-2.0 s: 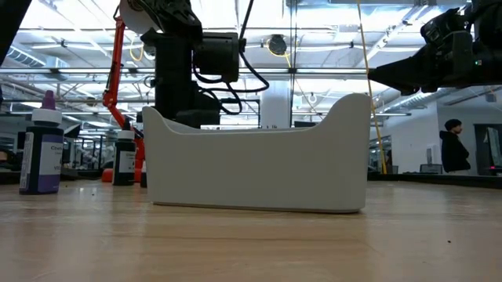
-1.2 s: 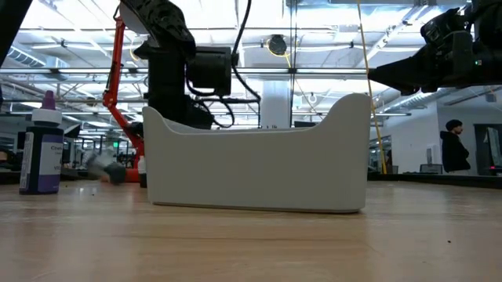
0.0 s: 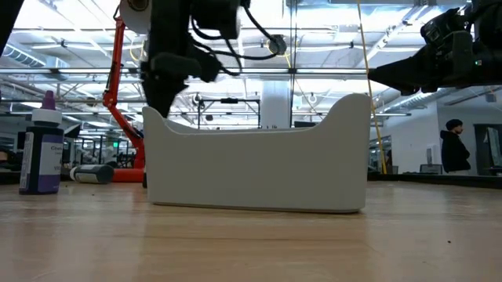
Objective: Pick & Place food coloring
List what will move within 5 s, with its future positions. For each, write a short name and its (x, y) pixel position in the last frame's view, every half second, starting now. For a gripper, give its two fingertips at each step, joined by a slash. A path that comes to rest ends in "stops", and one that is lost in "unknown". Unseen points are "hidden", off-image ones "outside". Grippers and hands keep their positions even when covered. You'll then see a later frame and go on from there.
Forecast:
small dark food coloring bottle: (149, 172) (149, 172) (149, 172) (149, 172) (149, 172) (150, 172) (150, 172) (150, 172) hidden (209, 61) hidden
robot's left gripper: (160, 131)/(161, 132) (148, 147)/(156, 153) (141, 172)/(149, 177) (146, 176)/(154, 181) (151, 169)/(159, 173) (151, 169)/(159, 173) (152, 170)/(158, 173) (155, 171)/(157, 172) (166, 146)/(169, 146) (213, 56)/(215, 52) (207, 111)/(210, 108)

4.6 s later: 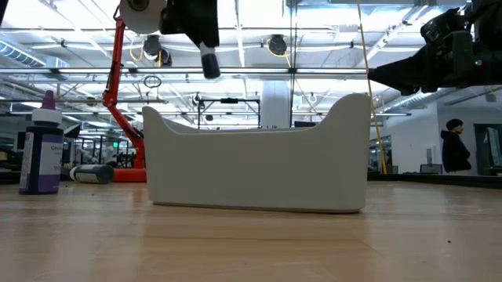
robot's left gripper: (217, 54)/(220, 50) (205, 125)/(207, 122) (204, 163)/(207, 163) (202, 162)/(210, 162) (219, 87)/(227, 80) (271, 93)/(279, 88) (279, 96)/(289, 86) (224, 67)/(232, 57) (169, 82)/(171, 68) (163, 89)/(166, 76) (163, 92)/(165, 77)
robot's right gripper: (378, 95)/(374, 97) (378, 95)/(374, 97) (378, 95)/(374, 97) (378, 95)/(374, 97) (378, 95)/(374, 97) (378, 95)/(374, 97) (378, 95)/(374, 97) (378, 94)/(374, 95) (380, 52)/(376, 62) (315, 62)/(318, 65) (308, 149)/(310, 148)

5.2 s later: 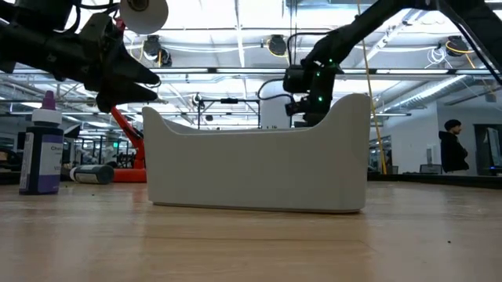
robot's left gripper: (162, 95)/(163, 79) (162, 95)/(163, 79) (162, 95)/(163, 79) (162, 95)/(163, 79) (162, 95)/(163, 78) (162, 95)/(163, 78) (164, 88)/(165, 70) (163, 90)/(166, 74) (219, 69)/(223, 60) (248, 80)/(256, 77) (255, 95)/(264, 92)
robot's right gripper: (314, 158)/(314, 157) (306, 169)/(301, 166) (314, 185)/(305, 178) (311, 188)/(303, 181) (312, 190)/(304, 184) (310, 189)/(308, 187) (299, 161)/(297, 160) (266, 97)/(264, 96) (265, 110)/(264, 109) (267, 113)/(266, 112) (263, 109)/(262, 109)

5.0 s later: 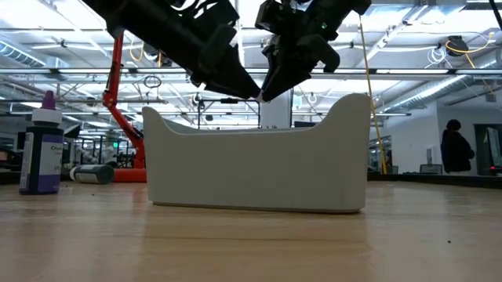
small purple food coloring bottle: (256, 93) (256, 94) (256, 94) (252, 87) (243, 53) (234, 20) (234, 18) (235, 24) stops
robot's left gripper: (255, 95)/(264, 92) (258, 93)/(266, 89) (260, 94)/(262, 93) (255, 92)/(257, 91) (229, 22)/(229, 18) (234, 12)/(234, 9) (238, 22)/(238, 19) (239, 25)/(239, 22) stops
robot's right gripper: (263, 109)/(262, 109) (263, 110)/(262, 109) (264, 110)/(262, 109) (279, 120)/(276, 116) (263, 107)/(263, 105) (249, 18)/(250, 22) (243, 24)/(244, 28) stops

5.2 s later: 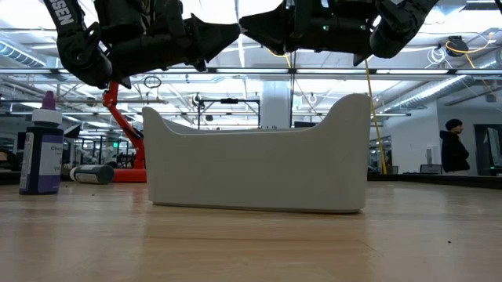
white plastic bin: (257, 161) (257, 161) (257, 161) (257, 161) (259, 161) (261, 161) (263, 161) (265, 161) stops
small purple food coloring bottle: (236, 28) (236, 28) (258, 34) (296, 88) hidden hidden hidden hidden hidden hidden hidden
robot's left gripper: (240, 29)/(240, 26) (240, 28)/(239, 25) (240, 29)/(237, 13) (242, 39)/(239, 19) (242, 44)/(241, 25) (241, 47)/(241, 28) (241, 47)/(241, 28) (242, 50)/(242, 30) (242, 51)/(242, 32) (204, 49)/(196, 29) (189, 66)/(187, 48)
robot's right gripper: (241, 31)/(242, 36) (241, 35)/(242, 36) (258, 43)/(257, 44) (286, 57)/(283, 59) (318, 154)/(313, 154) (303, 170)/(298, 169) (303, 183)/(298, 182) (309, 188)/(294, 183) (301, 104)/(288, 107) (337, 97)/(338, 95) (342, 164)/(346, 162)

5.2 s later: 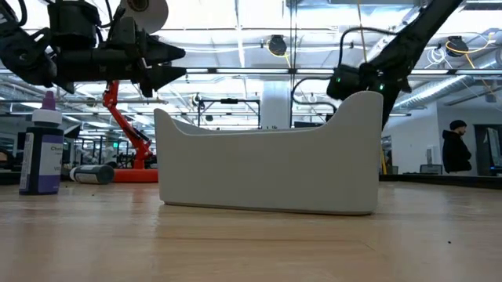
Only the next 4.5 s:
green food coloring bottle: hidden hidden (278, 95) (262, 63) (260, 55) (260, 55) (260, 56) (235, 63) (211, 70) (223, 109)
robot's left gripper: (189, 69)/(188, 52) (190, 76)/(189, 58) (197, 78)/(195, 59) (242, 48)/(243, 31) (253, 42)/(255, 25) (253, 38)/(254, 29) (251, 40)/(251, 33) (223, 37)/(222, 29) (211, 45)/(210, 36) (234, 89)/(234, 84)
robot's right gripper: (345, 183)/(349, 180) (338, 191)/(340, 189) (279, 112)/(280, 112) (261, 78)/(262, 80) (258, 70)/(259, 72) (258, 67)/(259, 69) (259, 73)/(261, 75) (272, 79)/(278, 84) stops

